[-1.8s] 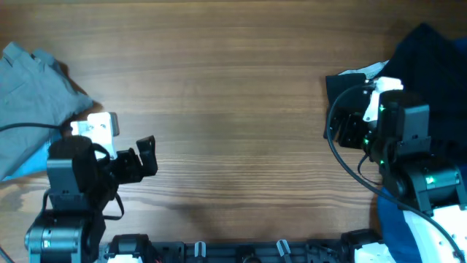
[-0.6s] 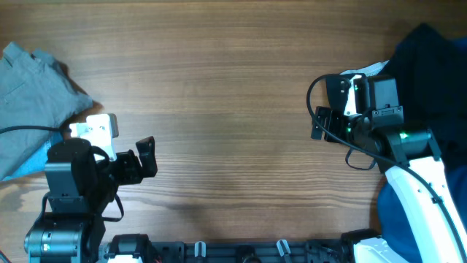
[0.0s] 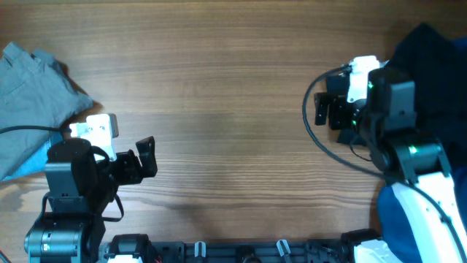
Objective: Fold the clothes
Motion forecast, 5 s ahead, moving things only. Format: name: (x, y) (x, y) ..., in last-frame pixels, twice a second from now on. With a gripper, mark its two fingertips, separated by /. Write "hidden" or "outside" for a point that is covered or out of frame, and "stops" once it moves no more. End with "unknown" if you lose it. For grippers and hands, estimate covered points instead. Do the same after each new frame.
robot's left gripper: (109, 144)/(151, 140) (109, 144)/(151, 140) (109, 144)/(151, 140) (109, 144)/(151, 140) (109, 144)/(151, 140) (109, 144)/(151, 140) (109, 144)/(151, 140) (109, 144)/(151, 140) (106, 151)/(149, 147) (120, 156)/(159, 154) (123, 137)/(161, 139)
robot's right gripper: (317, 94)/(358, 89) (323, 102)/(367, 94) (324, 124)/(366, 116) (327, 133)/(369, 125) (322, 138)/(362, 132) stops

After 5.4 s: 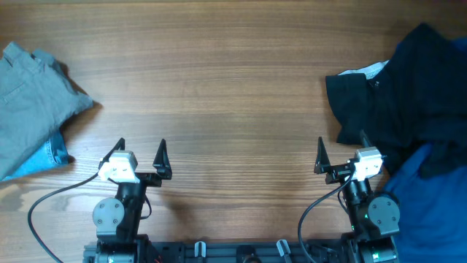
robot's right gripper: (321, 139)/(361, 132) (321, 139)/(361, 132) (321, 139)/(361, 132) (321, 139)/(361, 132) (321, 139)/(361, 132) (321, 139)/(361, 132) (326, 137)/(366, 133) (326, 137)/(366, 133) (332, 135)/(372, 132) stops

